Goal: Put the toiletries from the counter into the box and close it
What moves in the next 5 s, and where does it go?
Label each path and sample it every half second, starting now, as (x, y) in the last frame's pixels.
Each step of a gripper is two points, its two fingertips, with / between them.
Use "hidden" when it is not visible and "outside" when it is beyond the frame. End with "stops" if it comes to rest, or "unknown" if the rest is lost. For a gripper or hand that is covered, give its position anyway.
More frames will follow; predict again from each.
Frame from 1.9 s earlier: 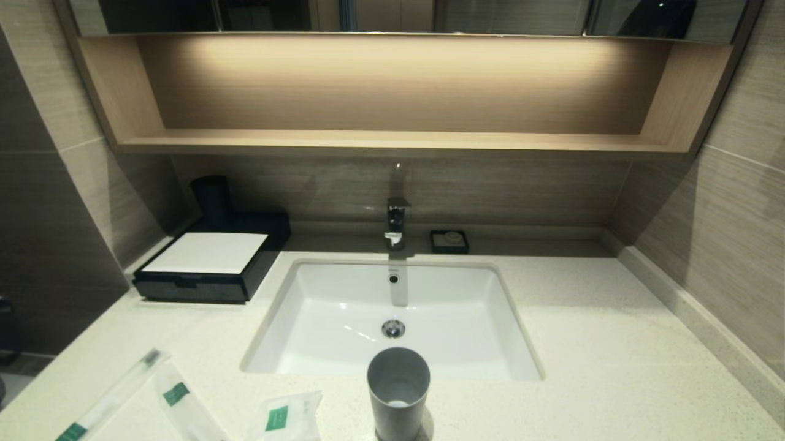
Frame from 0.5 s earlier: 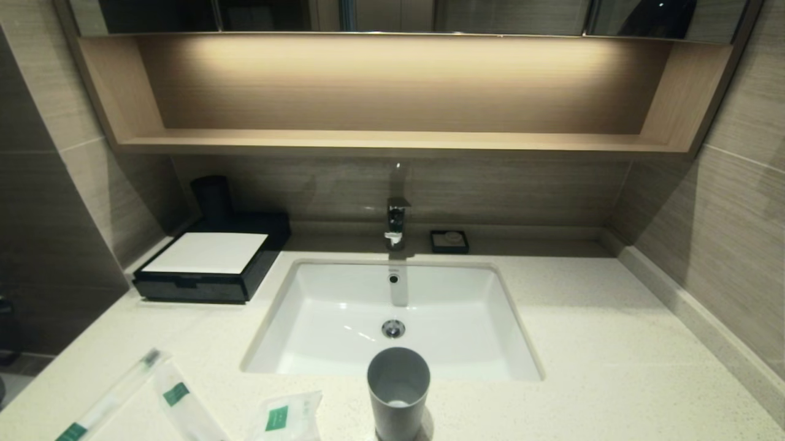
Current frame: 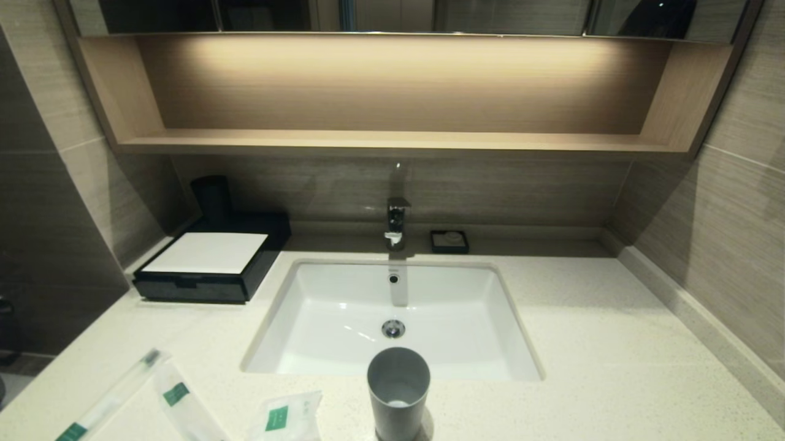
robot's left gripper: outside outside outside outside (41, 277)/(44, 277) (97, 239)/(99, 239) (138, 226)/(140, 226) (141, 236)/(143, 236) (157, 242)/(158, 242) (163, 260)/(165, 260) (167, 264)/(168, 264)

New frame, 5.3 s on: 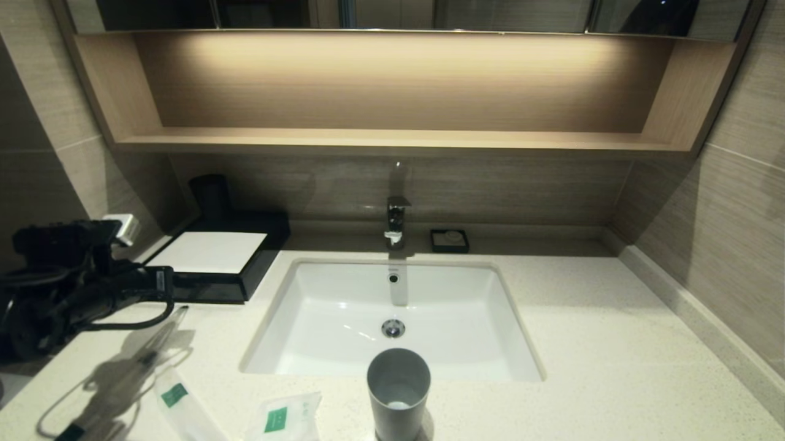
robot's left gripper: (169, 273)/(171, 273) (169, 282)/(170, 282) (169, 289)/(170, 289) (171, 290)/(172, 290) (174, 291)/(175, 291) (175, 291)/(177, 291) (176, 291)/(177, 291) (178, 289)/(179, 289) stops

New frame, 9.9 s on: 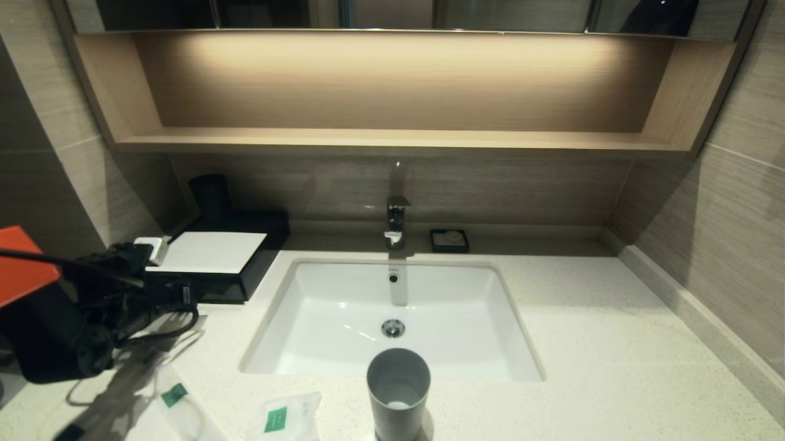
black box drawer: (205, 266) (203, 268) (202, 271) (199, 275) (195, 279) (190, 285) (185, 290) (181, 295) (178, 300) (174, 304) (170, 309)
robot's left gripper: (189, 282)/(191, 282) (188, 284)/(190, 284) (187, 289)/(188, 289) (184, 297)/(186, 297) (182, 301)/(184, 302) (179, 306)/(180, 306) (173, 312)/(175, 312) (170, 317)/(172, 318) (167, 323)/(169, 323) (161, 326)/(163, 326) (157, 334)/(158, 334)

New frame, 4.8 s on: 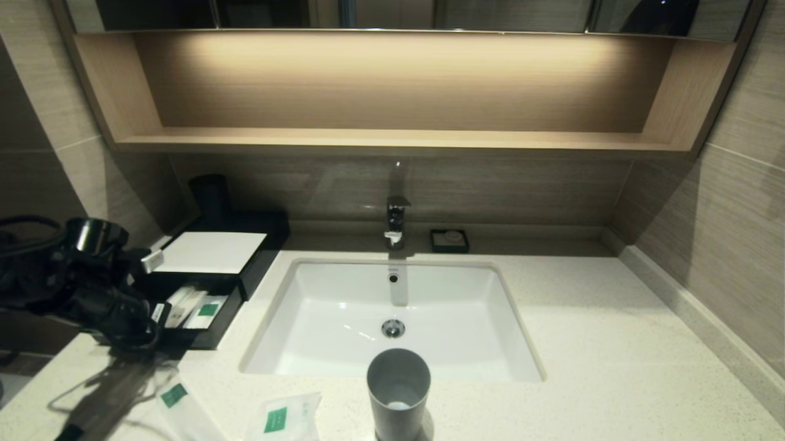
robot's left gripper: (159, 331)/(160, 331) (156, 333)/(158, 333) (154, 330)/(155, 330) (141, 307)/(143, 307) (91, 324)/(93, 324) (52, 365)/(54, 366) (23, 401)/(24, 402) (23, 424)/(24, 425) outside outside outside

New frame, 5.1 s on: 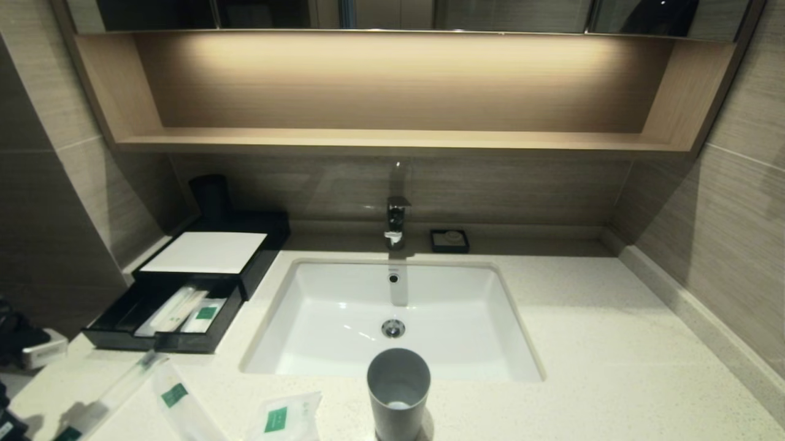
robot's left gripper: (14, 439)/outside (21, 437)/outside outside (32, 439)/outside (36, 439)/outside (37, 440)/outside (40, 438)/outside (40, 439)/outside outside outside outside

